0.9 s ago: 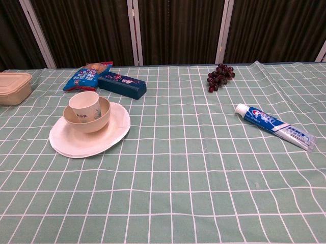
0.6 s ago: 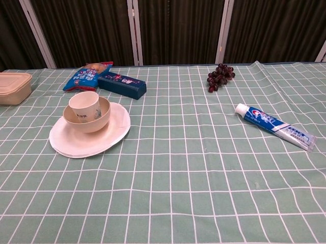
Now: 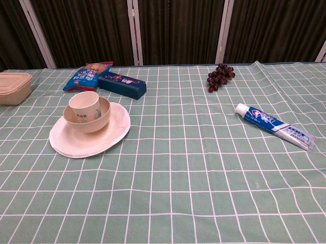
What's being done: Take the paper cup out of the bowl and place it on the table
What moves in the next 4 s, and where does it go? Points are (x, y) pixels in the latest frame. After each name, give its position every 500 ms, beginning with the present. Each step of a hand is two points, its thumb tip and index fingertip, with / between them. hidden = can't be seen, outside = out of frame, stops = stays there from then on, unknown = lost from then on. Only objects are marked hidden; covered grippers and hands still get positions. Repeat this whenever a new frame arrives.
white paper cup with blue flower print: (86, 108) (86, 108) (86, 108) (87, 108) (82, 97) (63, 114) (50, 155) (52, 179) (52, 184)
left robot hand: outside (40, 104)/(43, 87) (63, 109)/(65, 97) (78, 113)/(80, 103) (72, 104)/(74, 98) (44, 123)/(48, 119) (25, 167)/(30, 164) (29, 187)/(36, 183) (7, 192)/(7, 173)

